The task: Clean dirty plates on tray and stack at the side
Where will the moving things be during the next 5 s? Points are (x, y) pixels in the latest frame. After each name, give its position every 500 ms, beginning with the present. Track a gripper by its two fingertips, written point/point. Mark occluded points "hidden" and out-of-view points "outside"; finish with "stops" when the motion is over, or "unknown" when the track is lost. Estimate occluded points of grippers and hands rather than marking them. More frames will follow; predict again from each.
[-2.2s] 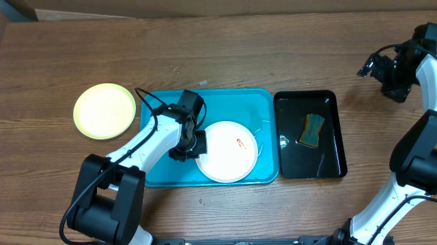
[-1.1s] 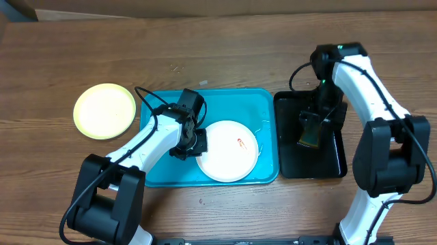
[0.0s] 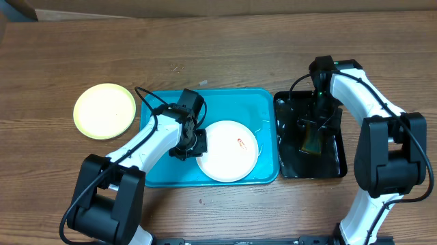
white plate: (227, 151) (227, 151) (227, 151) (226, 148) (224, 143) stops
green and yellow sponge: (313, 140) (312, 140) (312, 140) (311, 140) (310, 138) (312, 138) (309, 137) (300, 136) (281, 120) (248, 132) (243, 140)
robot's left gripper: (193, 153)/(198, 152) (193, 153)/(199, 152) (192, 152)/(199, 151) (195, 149)/(196, 149) (191, 142)/(192, 142) (191, 142)/(192, 142) (191, 142)/(191, 142) (191, 143)/(191, 143) (191, 143)/(191, 143) (187, 142)/(195, 142) (191, 142)/(191, 142)
robot's right gripper: (305, 131)/(324, 136) (306, 133)/(325, 137) (309, 135)/(321, 138) (311, 139)/(316, 140) (313, 132)/(313, 132) (316, 130)/(316, 130) (310, 130)/(311, 130) (305, 134)/(305, 134) (285, 112)/(285, 112) (241, 129)/(242, 129) (241, 133)/(241, 133)

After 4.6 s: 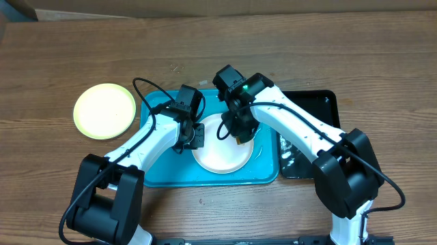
green and yellow sponge: (244, 135) (242, 141) (244, 141) (244, 143) (241, 145) (234, 135) (235, 122) (231, 129) (228, 130) (260, 117) (295, 121)
robot's right gripper: (242, 128)/(242, 128) (241, 134)/(241, 134) (243, 135)/(243, 135) (243, 138)/(243, 138) (239, 146)/(239, 145) (237, 126)/(237, 126) (233, 124)/(233, 124) (229, 130)/(229, 130) (226, 133)/(226, 133) (249, 113)/(249, 113) (303, 118)/(303, 118)

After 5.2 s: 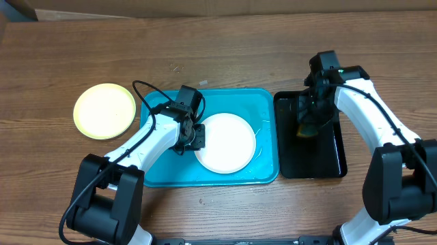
white plate: (225, 143) (224, 144) (223, 142) (219, 128) (230, 103) (266, 102) (303, 102) (282, 112) (148, 84) (106, 96) (104, 108)
robot's left gripper: (190, 144)/(196, 144) (189, 146)/(196, 145) (194, 147)/(195, 147) (187, 124)/(188, 124) (197, 90)/(198, 90) (254, 93)/(254, 94) (280, 98)/(280, 98) (258, 94)/(258, 94) (107, 91)/(107, 90) (72, 112)/(73, 112) (69, 122)/(80, 112)
robot's right gripper: (306, 122)/(307, 122) (307, 106)/(323, 109) (349, 92)/(380, 108) (354, 92)/(384, 109) stops

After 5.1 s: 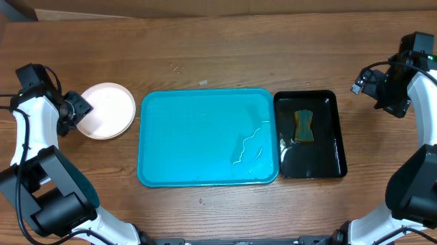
robot's left gripper: (71, 123)/(87, 109) (81, 95)/(104, 75) (77, 95)/(101, 75) stops
robot's right gripper: (354, 92)/(384, 109) (354, 92)/(384, 109) (354, 92)/(384, 109) (354, 92)/(384, 109) (344, 81)/(377, 96) (340, 98)/(386, 99) (379, 128)/(432, 120) (344, 127)/(393, 118) (316, 138)/(355, 131) (314, 141)/(351, 136) (314, 141)/(351, 136)

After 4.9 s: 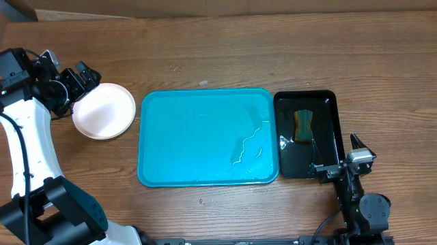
robot's left gripper: (75, 96)/(100, 76) (82, 92)/(109, 73) (98, 74)/(140, 69) (104, 114)/(147, 115) (109, 130)/(153, 137) (120, 137)/(157, 138) (122, 145)/(157, 143) stops

